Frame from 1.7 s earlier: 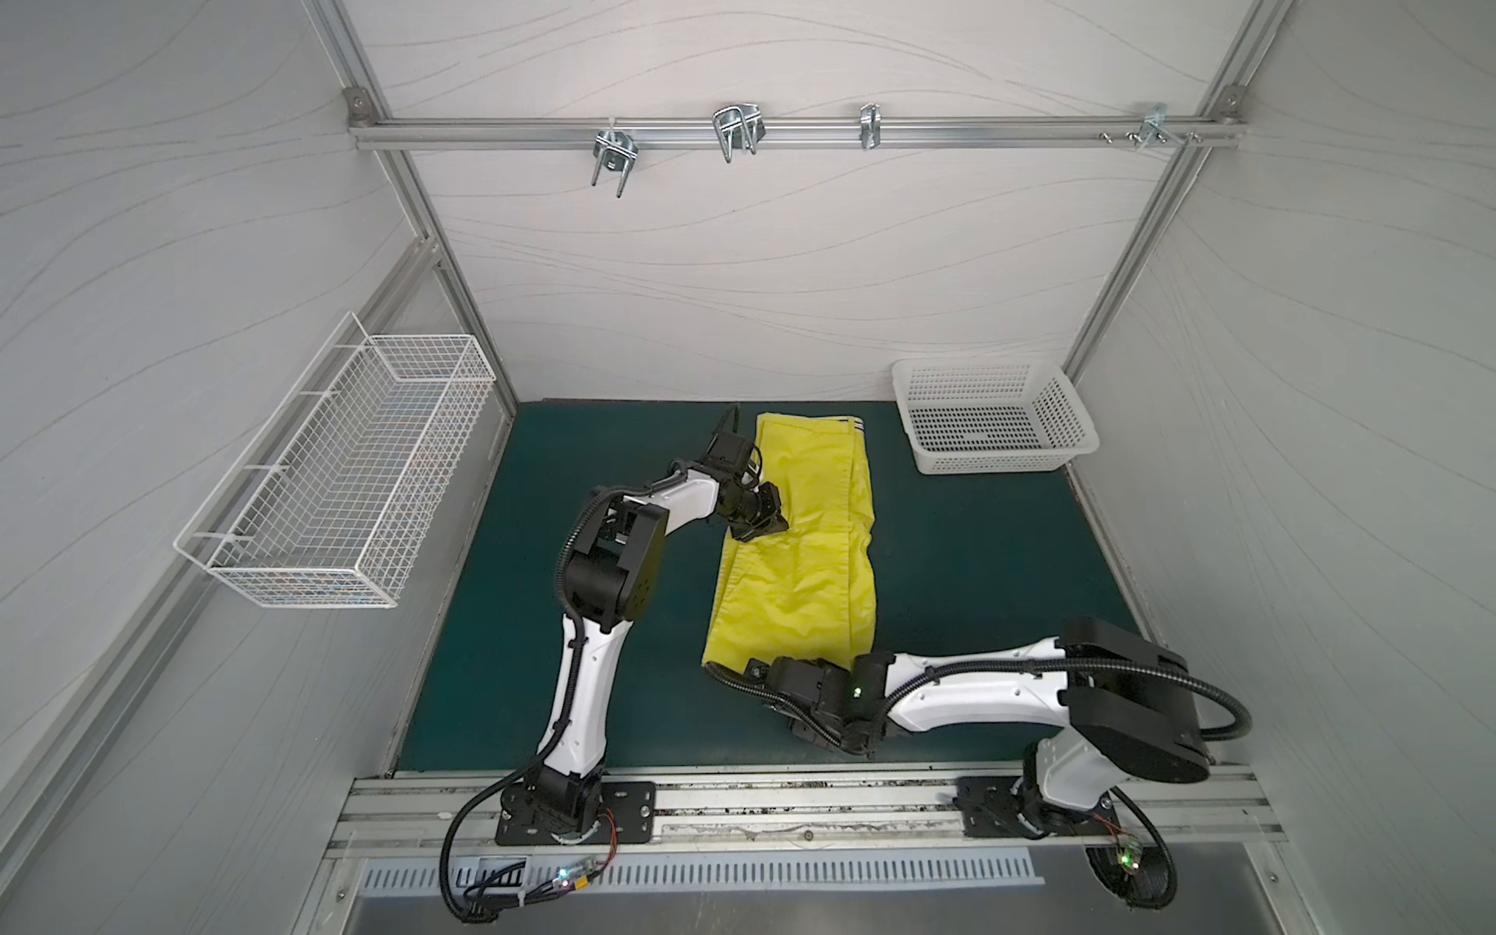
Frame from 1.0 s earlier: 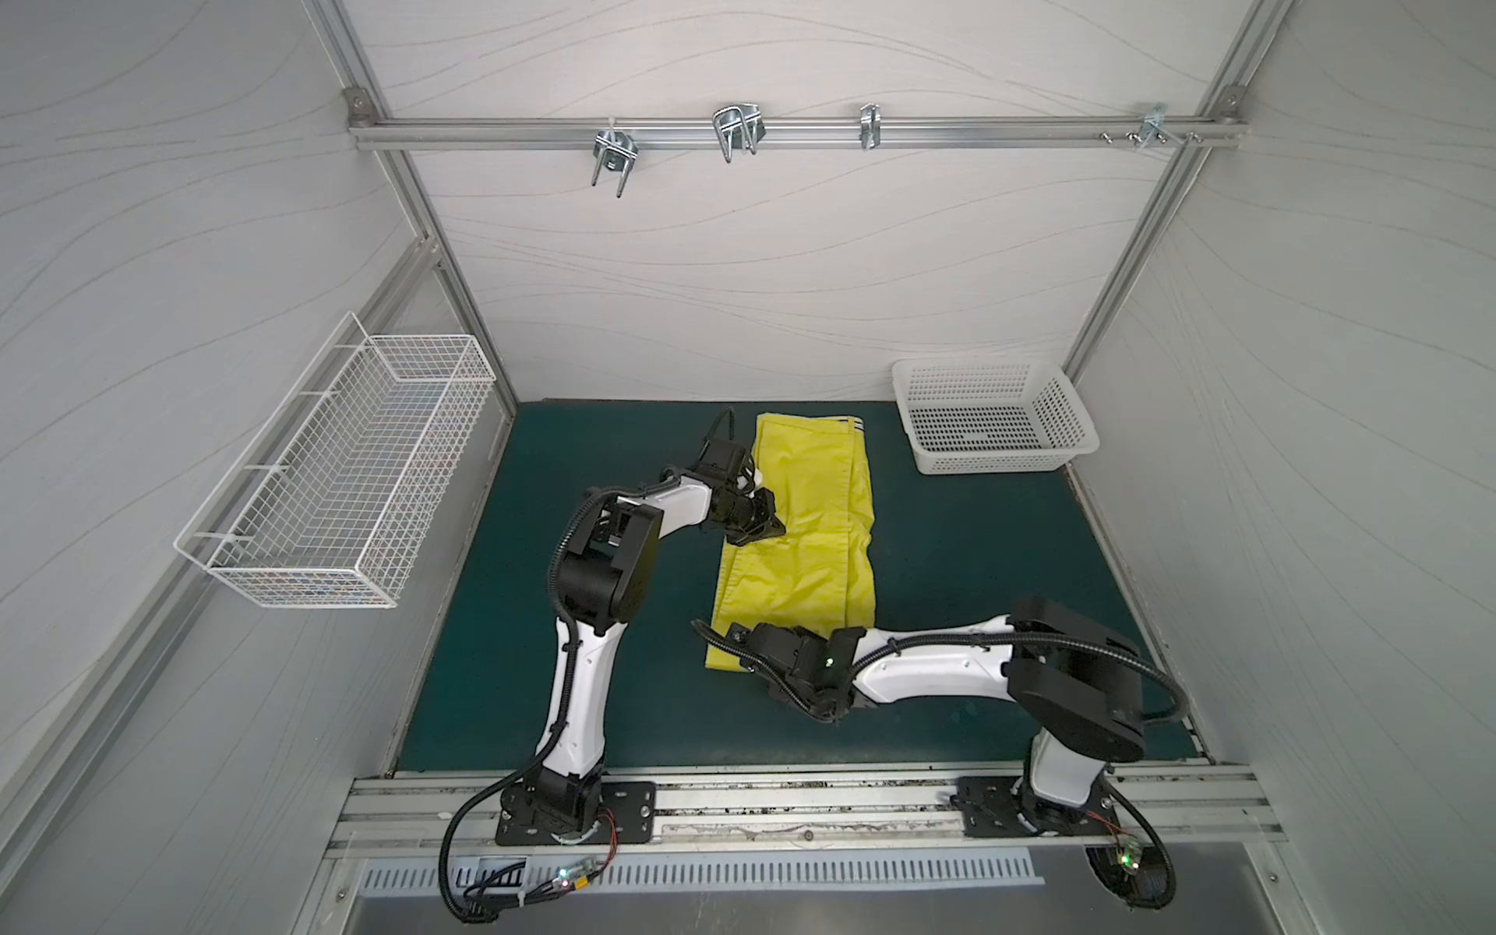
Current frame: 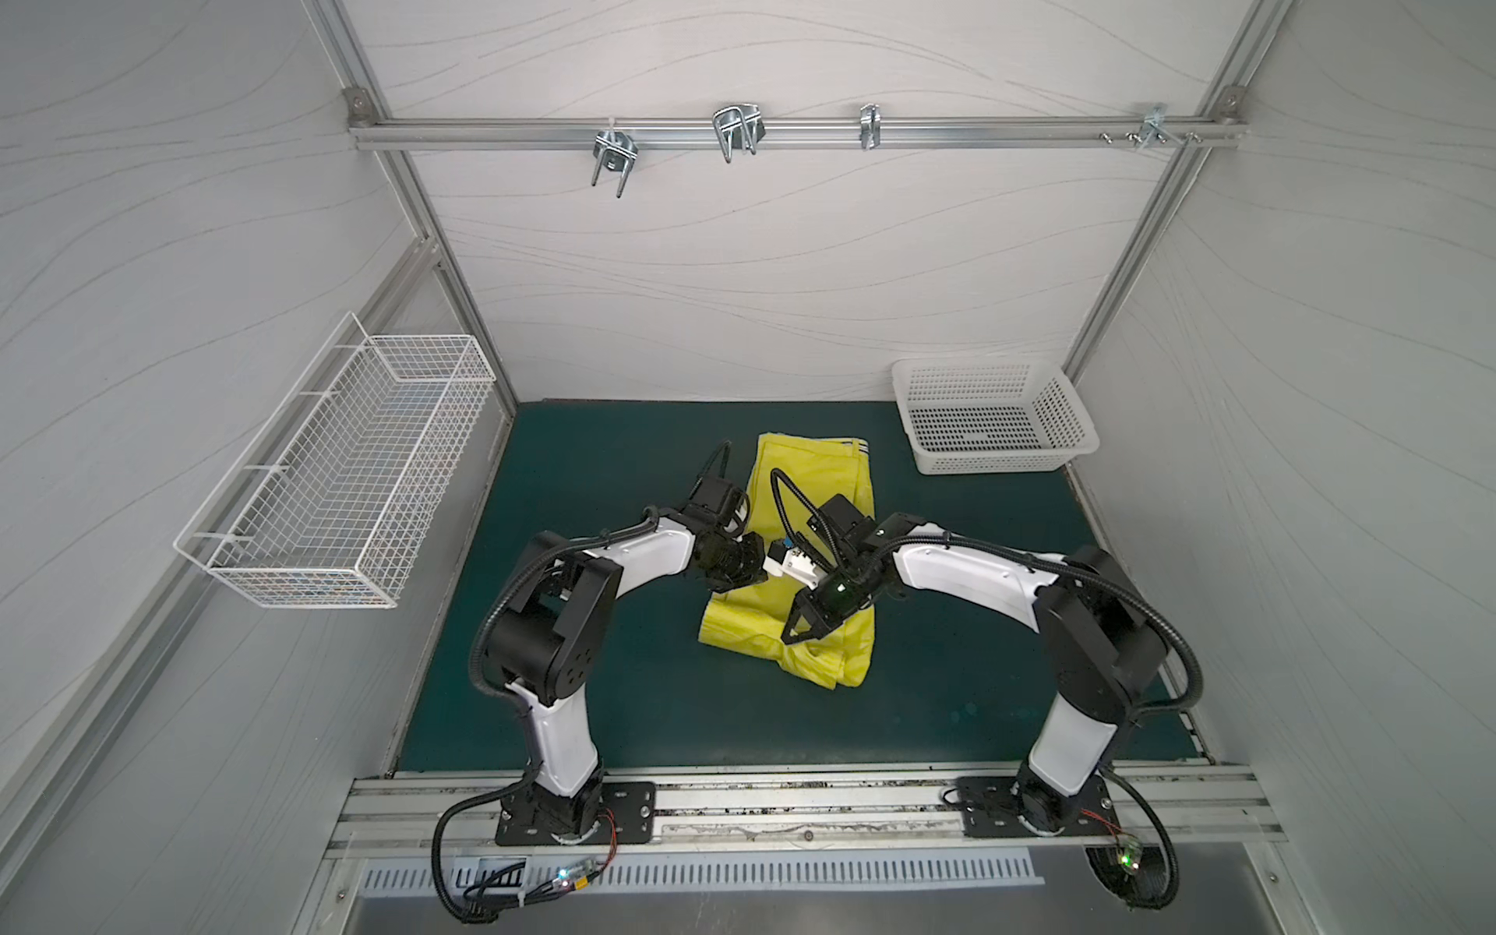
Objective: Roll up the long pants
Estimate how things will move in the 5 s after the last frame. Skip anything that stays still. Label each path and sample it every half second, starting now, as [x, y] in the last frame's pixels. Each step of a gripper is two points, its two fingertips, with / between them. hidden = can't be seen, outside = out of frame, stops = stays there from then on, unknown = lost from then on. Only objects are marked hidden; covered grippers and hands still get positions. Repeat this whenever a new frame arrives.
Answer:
yellow long pants: [799, 561] [797, 553] [799, 550] [800, 546] [802, 545] [799, 533] [797, 528] [778, 514] [778, 542] [773, 562] [771, 556]
left gripper: [755, 582]/[769, 570] [749, 600]/[763, 588] [757, 607]/[771, 595] [754, 602]/[768, 590] [750, 598]/[764, 587] [743, 591]/[757, 582] [739, 589]/[753, 580] [729, 584]/[743, 575] [712, 596]/[726, 582] [702, 600]/[716, 582] [720, 582]/[734, 568]
right gripper: [795, 640]/[788, 626] [793, 617]/[784, 609] [815, 609]/[804, 598] [819, 612]/[805, 598] [827, 633]/[816, 617] [774, 638]/[764, 612] [753, 636]/[746, 615] [781, 615]/[771, 594] [798, 637]/[786, 626] [791, 642]/[779, 635] [792, 617]/[781, 610]

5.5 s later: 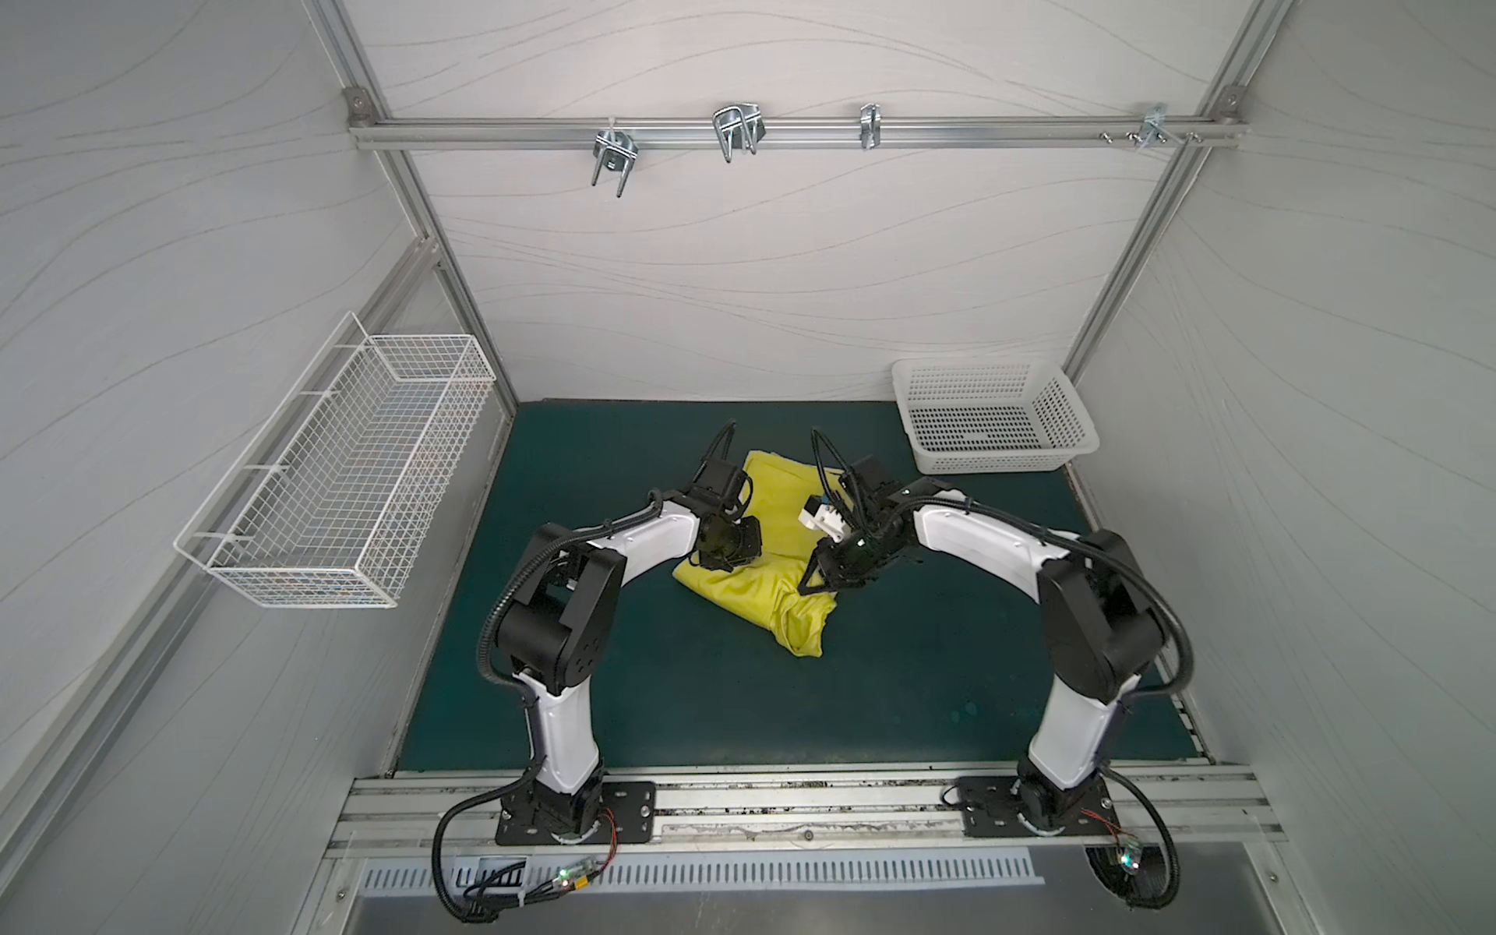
yellow long pants: [774, 549] [778, 538] [778, 531] [774, 520] [767, 552] [773, 574] [778, 569] [791, 566] [799, 568] [804, 561] [809, 552]
left gripper: [743, 563]/[757, 552] [748, 556]/[762, 547] [750, 552]/[764, 542] [746, 545]/[760, 534] [726, 551]/[738, 539] [705, 560]/[719, 544] [723, 561]/[737, 548] [747, 550]/[762, 540] [756, 543]/[770, 532] stops
right gripper: [811, 596]/[799, 589] [785, 669]/[778, 647] [776, 612]/[792, 587] [761, 593]/[768, 569] [784, 620]/[773, 605] [788, 615]/[776, 608] [788, 603]/[776, 596] [803, 588]/[789, 579] [777, 622]/[764, 607] [742, 621]/[742, 600] [708, 608]/[722, 582]

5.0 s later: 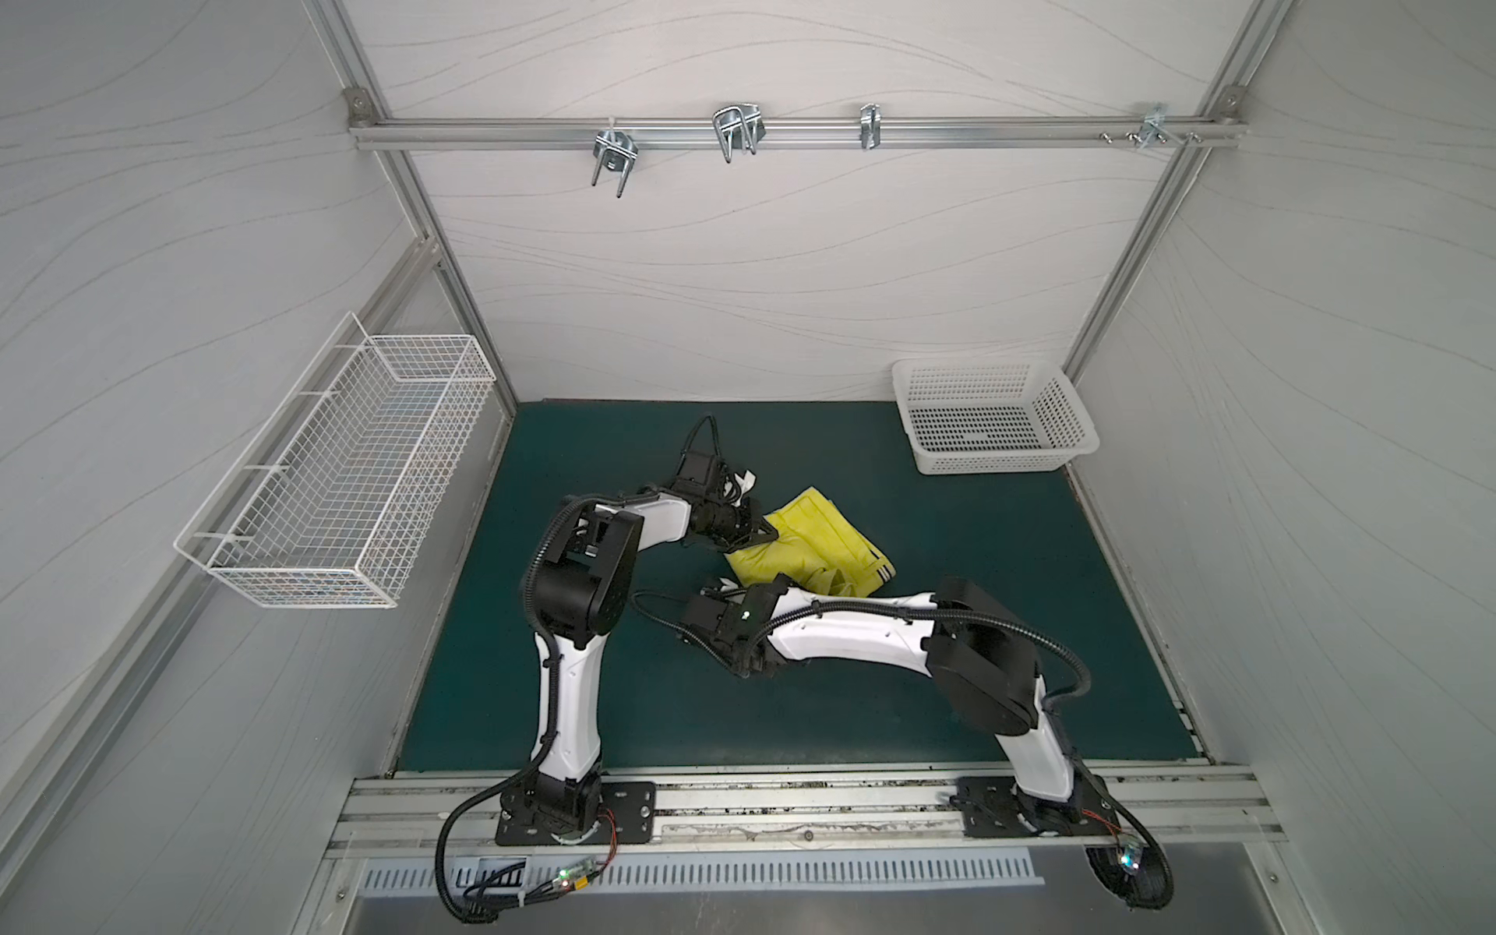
yellow long pants: [809, 552] [816, 528] [809, 519] [798, 567] [797, 586] [790, 582] [788, 573] [788, 570] [796, 564] stops
left gripper: [764, 542]/[778, 533] [762, 538]/[776, 528] [753, 535]/[767, 526] [742, 546]/[756, 537] [710, 547]/[722, 531] [727, 561]/[741, 545] [746, 542]/[760, 531] [755, 540]/[769, 528] stops
right gripper: [708, 608]/[722, 582] [718, 582]/[732, 559] [757, 561]/[760, 538] [795, 600]/[784, 586] [808, 614]/[794, 607] [790, 598]/[778, 591] [790, 584]/[776, 577] [792, 577]/[781, 570] [808, 560]/[793, 552] [813, 550]/[796, 538] [809, 574]/[793, 562]

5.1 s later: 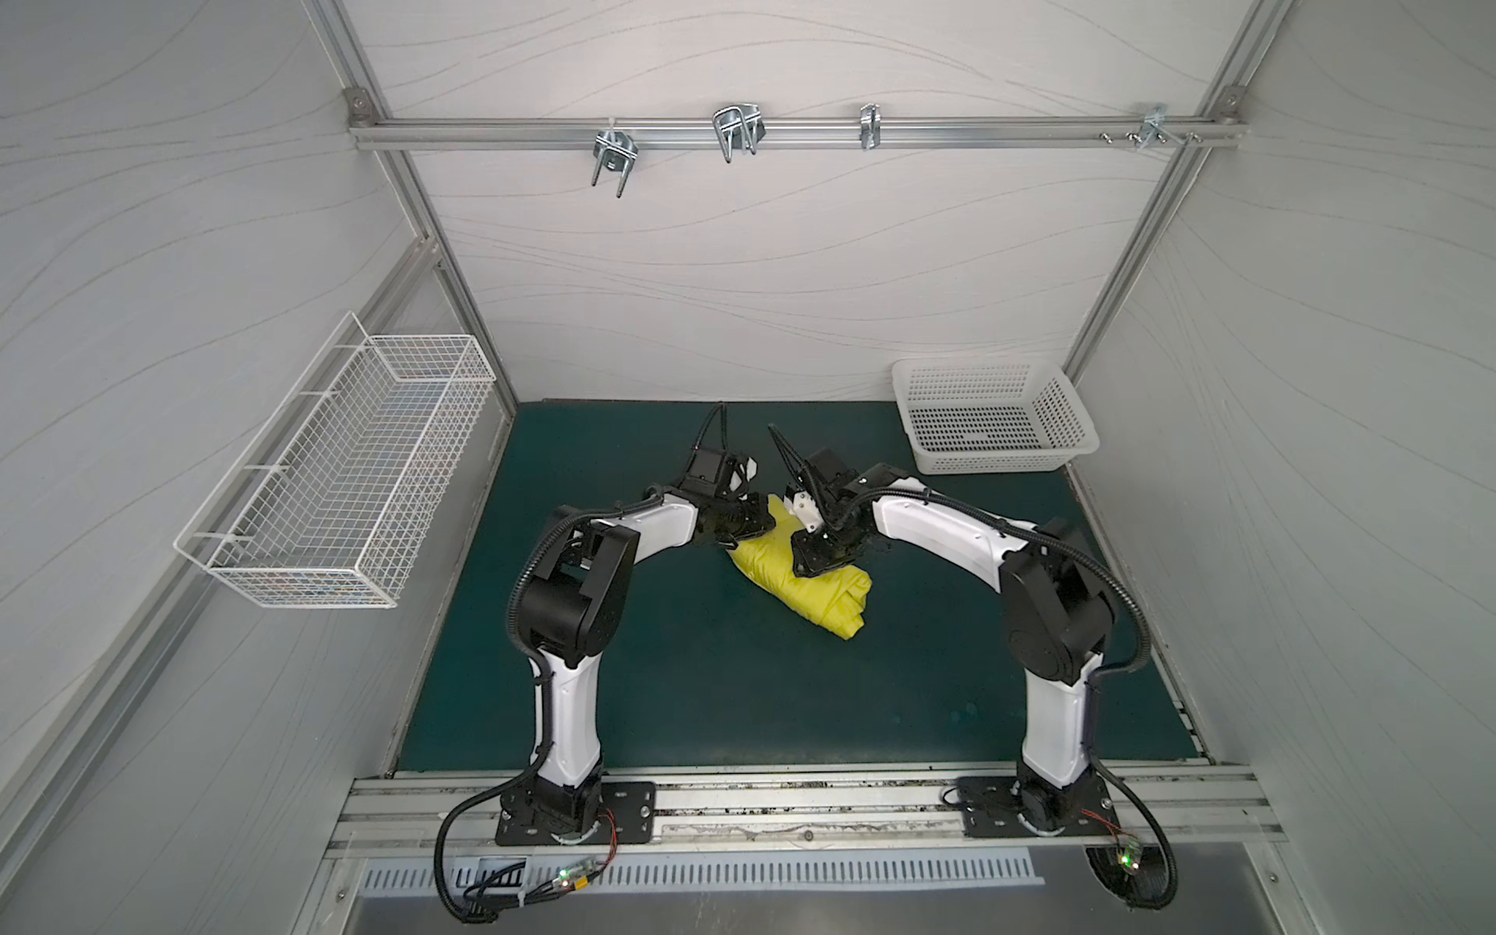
yellow long pants: [799, 568] [799, 568] [799, 570] [799, 567] [794, 557] [781, 539] [774, 531] [798, 551] [868, 524] [876, 483] [926, 409]
left gripper: [760, 535]/[774, 524] [759, 538]/[773, 526] [756, 538]/[770, 527] [748, 542]/[762, 531] [746, 541]/[760, 530] [738, 535]/[752, 524] [733, 529]/[747, 517] [725, 545]/[739, 533] [694, 564]/[708, 550] stops
right gripper: [809, 577]/[792, 566] [804, 579]/[788, 569] [785, 591]/[771, 575] [781, 591]/[770, 572] [784, 589]/[775, 568] [774, 575]/[769, 552] [770, 560]/[770, 537] [794, 562]/[793, 541] [850, 533]/[862, 512] [865, 494]/[879, 472] [919, 428]/[919, 402]

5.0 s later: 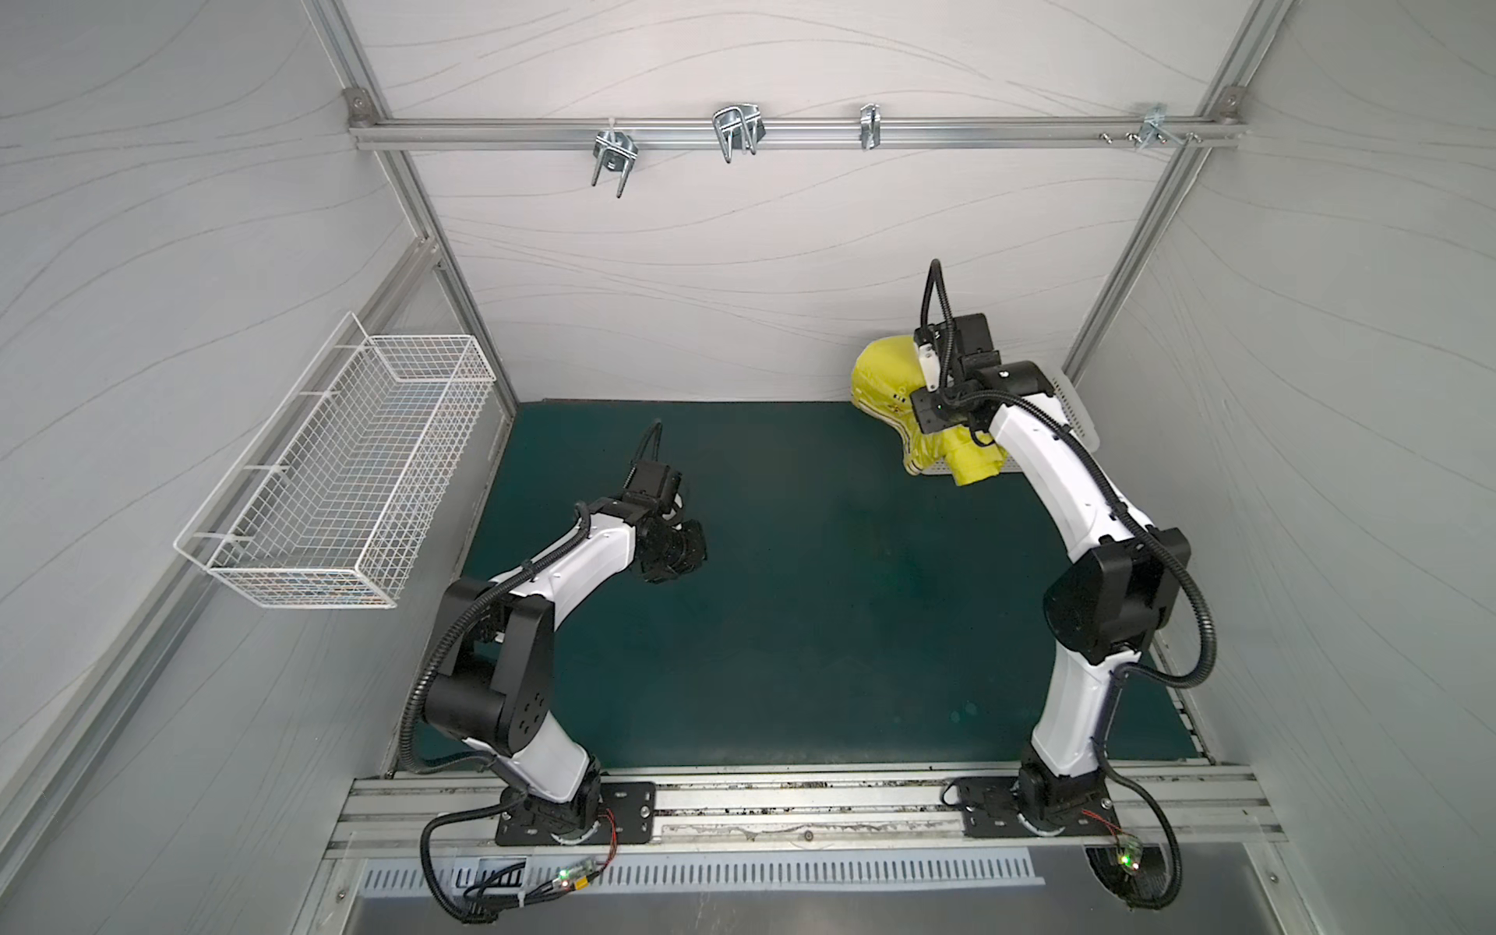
yellow long pants: [926, 409] [949, 396] [950, 403] [947, 411] [934, 419] [927, 431] stops
white plastic basket: [991, 416] [991, 416] [991, 416] [989, 416] [976, 418] [961, 426] stops
left gripper: [694, 568]/[706, 554] [699, 574]/[713, 560] [715, 582]/[728, 568] [718, 582]/[732, 568] [718, 582]/[732, 568] [712, 577]/[725, 562] [668, 562]/[680, 547] [592, 556]/[606, 545] [598, 579]/[612, 567] [609, 578]/[623, 566] [621, 576]/[635, 564]
right gripper: [919, 428]/[919, 402] [942, 407]/[942, 379] [943, 413]/[943, 387] [933, 425]/[933, 399] [914, 434]/[914, 409] [918, 442]/[919, 412] [944, 478]/[947, 444] [955, 543]/[961, 510] [943, 555]/[950, 523] [940, 558]/[945, 527] [937, 561]/[940, 532]

